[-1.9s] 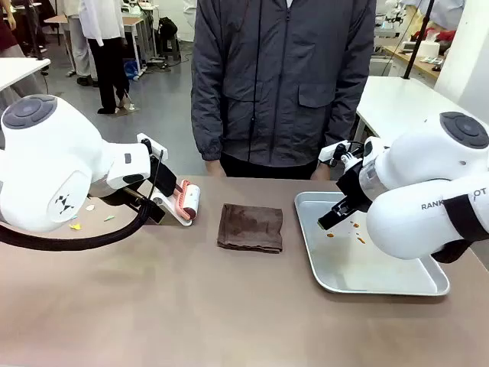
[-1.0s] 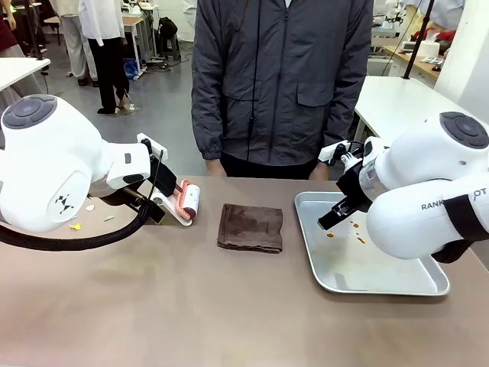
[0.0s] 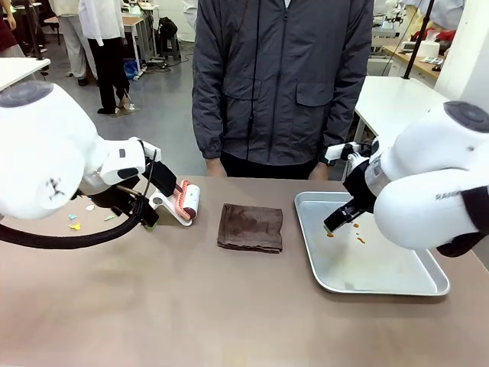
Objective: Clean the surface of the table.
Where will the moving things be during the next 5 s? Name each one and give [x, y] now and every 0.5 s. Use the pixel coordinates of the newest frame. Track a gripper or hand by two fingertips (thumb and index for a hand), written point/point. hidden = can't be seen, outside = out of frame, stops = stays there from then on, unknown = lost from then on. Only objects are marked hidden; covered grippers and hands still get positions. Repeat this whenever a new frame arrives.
robot's left gripper: [153, 229]/[124, 214] [135, 208]/[99, 214] [44, 153]/[28, 183] outside outside outside outside [76, 134]/[60, 163] [132, 147]/[113, 171] [140, 157]/[120, 177] [140, 157]/[120, 178]
robot's right gripper: [353, 214]/[326, 228] [381, 229]/[352, 223] [453, 204]/[443, 171] outside outside outside outside [395, 197]/[374, 179] [317, 214]/[290, 201] [301, 218]/[271, 197] [300, 220]/[270, 199]

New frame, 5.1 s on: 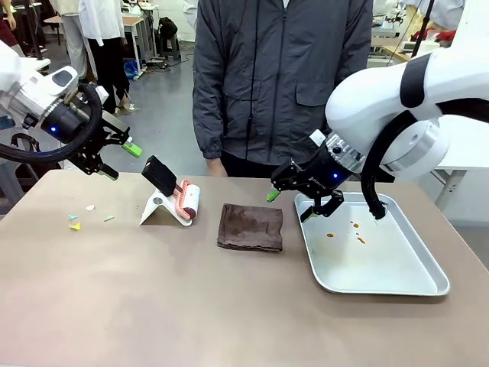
pink lint roller with black handle: [175, 190] [175, 190] [175, 190] [175, 190] [175, 190] [175, 190] [176, 189] [177, 187] [177, 185] [180, 169] [151, 140]
brown cloth: [251, 228] [251, 228] [251, 228] [251, 228] [251, 228] [251, 228] [250, 228] [249, 228] [249, 227] [245, 219] [264, 203]
robot's left gripper: [142, 157]/[121, 177] [164, 157]/[142, 177] [168, 161]/[147, 182] [168, 163]/[147, 183] [165, 162]/[144, 183] [163, 167]/[148, 182] [161, 171]/[154, 179] [161, 173]/[156, 178] [161, 172]/[156, 177] [161, 157]/[157, 163] [122, 129]/[122, 138]
robot's right gripper: [299, 219]/[269, 199] [285, 212]/[256, 197] [275, 215]/[247, 203] [281, 224]/[250, 218] [280, 227]/[249, 220] [278, 229]/[253, 224] [276, 231]/[256, 227] [267, 229]/[263, 228] [266, 228]/[263, 228] [257, 207]/[255, 206] [270, 186]/[269, 184]

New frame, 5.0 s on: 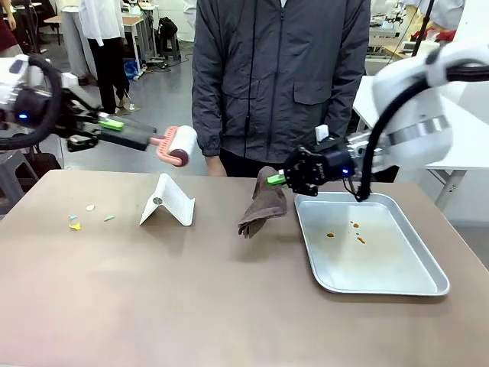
pink lint roller with black handle: [151, 140] [61, 145] [25, 160] [2, 178] [2, 179] [2, 179] [2, 179] [2, 179] [5, 185] [13, 199] [20, 212]
brown cloth: [264, 203] [335, 203] [394, 204] [428, 208] stops
hand on the left: [225, 178]/[219, 185] [225, 177]/[218, 184] [225, 177]/[218, 184] [225, 177]/[218, 184] [224, 177]/[217, 184] [222, 177]/[215, 183] [186, 141]/[170, 146] [148, 156]/[117, 162] [147, 157]/[116, 164] stops
robot's left gripper: [122, 129]/[122, 138] [18, 135]/[23, 146] outside outside outside outside outside outside outside outside outside
robot's right gripper: [270, 186]/[269, 184] [341, 184]/[341, 181] [420, 171]/[421, 168] [444, 189]/[446, 186] stops

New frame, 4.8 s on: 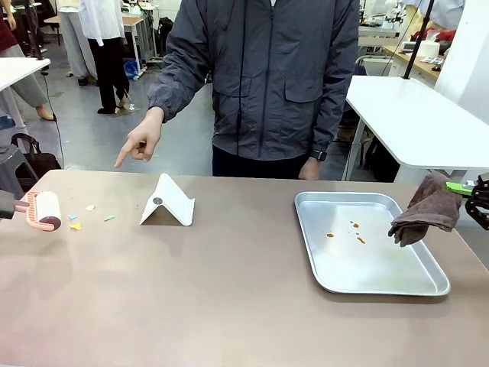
pink lint roller with black handle: [19, 208] [21, 217] [34, 215] [57, 208] [77, 204] [84, 199] [31, 167] hidden hidden hidden hidden
blue paper scrap: [73, 216] [73, 216] [73, 216] hidden [110, 194] [113, 192] [51, 153] hidden hidden hidden hidden
yellow paper scrap: [76, 226] [76, 226] [76, 226] hidden [114, 204] [118, 200] [48, 161] hidden hidden hidden hidden
hand on the left: [147, 159]/[116, 167] [144, 161]/[115, 169] [147, 160]/[125, 168] [188, 174]/[178, 181] [189, 180]/[183, 187] [190, 179]/[184, 187] [198, 177]/[191, 185] [207, 176]/[199, 184] [215, 176]/[207, 183] [221, 176]/[214, 183] [221, 176]/[213, 183]
robot's left gripper: outside outside outside [25, 202]/[21, 209] [53, 198]/[49, 205] [63, 193]/[59, 201] outside outside outside outside outside

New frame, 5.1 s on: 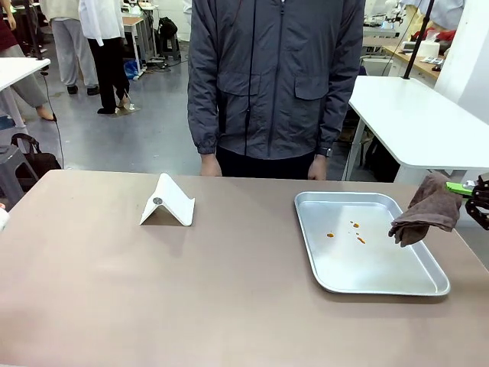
brown cloth: [427, 209] [423, 213] [413, 216] [395, 221] [379, 226] [363, 229] [347, 233] [338, 236] [349, 234] [373, 233] [360, 217]
robot's right gripper: [443, 191]/[444, 188] [431, 199]/[432, 197] [414, 200]/[412, 199] [404, 206]/[402, 205] [369, 213]/[368, 212] [350, 221]/[349, 220] [331, 228]/[330, 227] [320, 236]/[319, 235] [336, 232]/[335, 232] [362, 231]/[360, 230] [359, 207]/[358, 205]

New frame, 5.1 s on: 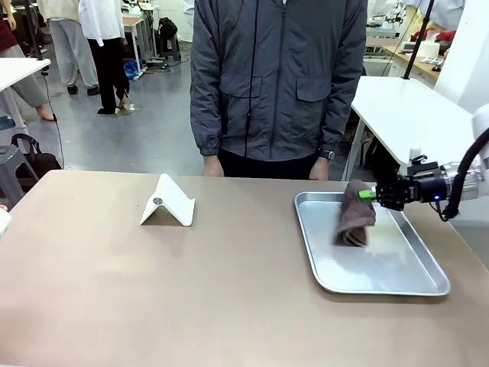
pink lint roller with black handle: hidden hidden hidden hidden hidden hidden hidden [22, 221] [75, 204] [127, 187] [161, 184]
brown cloth: [356, 213] [378, 186] [395, 190] [393, 191] [391, 189] [387, 185] [384, 181] [365, 184] [323, 197] [282, 210] [267, 217]
blue paper scrap: hidden hidden hidden hidden hidden hidden hidden hidden hidden [182, 181] [192, 187]
yellow paper scrap: hidden hidden hidden hidden hidden hidden hidden hidden hidden [183, 196] [192, 201]
green paper scrap: hidden hidden hidden hidden hidden hidden hidden hidden hidden [174, 182] [185, 187]
robot's left gripper: outside outside outside outside outside outside outside outside [48, 160]/[48, 170] [115, 152]/[110, 159] [143, 167]/[137, 172]
robot's right gripper: [360, 197]/[359, 195] [386, 167]/[387, 165] [403, 168]/[404, 165] [401, 170]/[403, 167] [401, 169]/[403, 167] [401, 169]/[403, 167] [401, 169]/[402, 166] [367, 151]/[368, 148] [298, 157]/[299, 155] [260, 193]/[259, 191] [269, 200]/[268, 198]

